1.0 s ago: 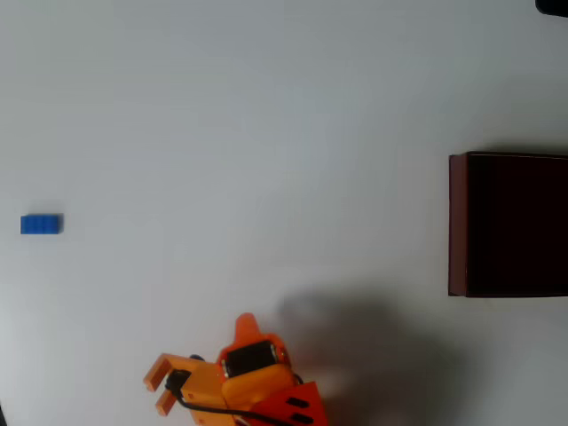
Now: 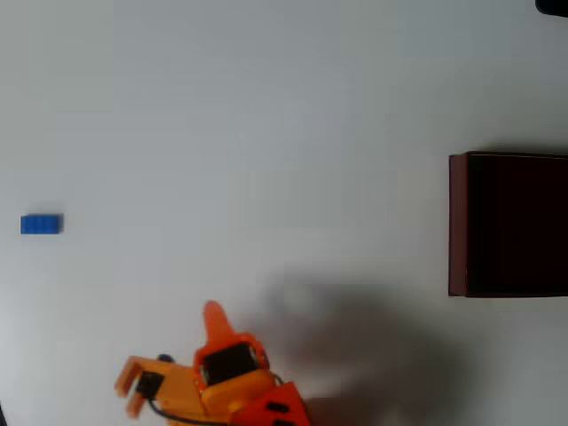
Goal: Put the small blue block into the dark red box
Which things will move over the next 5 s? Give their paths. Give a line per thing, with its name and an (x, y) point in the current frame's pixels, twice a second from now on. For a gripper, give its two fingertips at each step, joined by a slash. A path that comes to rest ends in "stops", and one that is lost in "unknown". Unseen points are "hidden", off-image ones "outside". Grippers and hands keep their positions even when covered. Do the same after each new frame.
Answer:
small blue block: (41, 224) (41, 224) (41, 224) (41, 224) (41, 224) (41, 224) (41, 224) (42, 224) hidden (345, 268) hidden
orange robot gripper: (211, 302)/(216, 314) (137, 268)/(140, 287) (68, 251)/(72, 276) (28, 234)/(34, 265) (8, 214)/(13, 251) (21, 200)/(23, 241) (35, 198)/(35, 237) (42, 211)/(41, 235) (99, 187)/(96, 208) (359, 257)/(344, 278) (529, 238)/(514, 251)

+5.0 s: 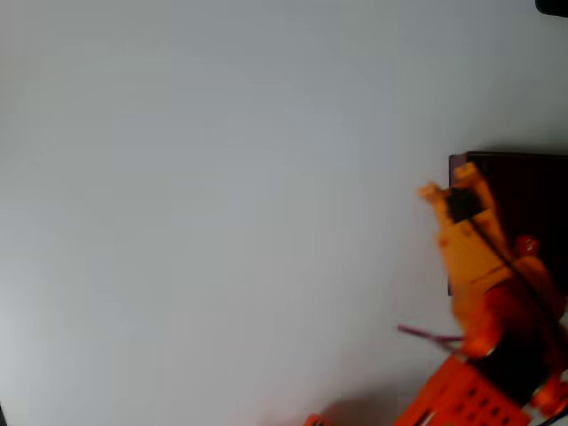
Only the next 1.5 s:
orange robot gripper: (529, 238)/(514, 251) (548, 217)/(512, 242) (404, 261)/(385, 279) (259, 306)/(258, 316)

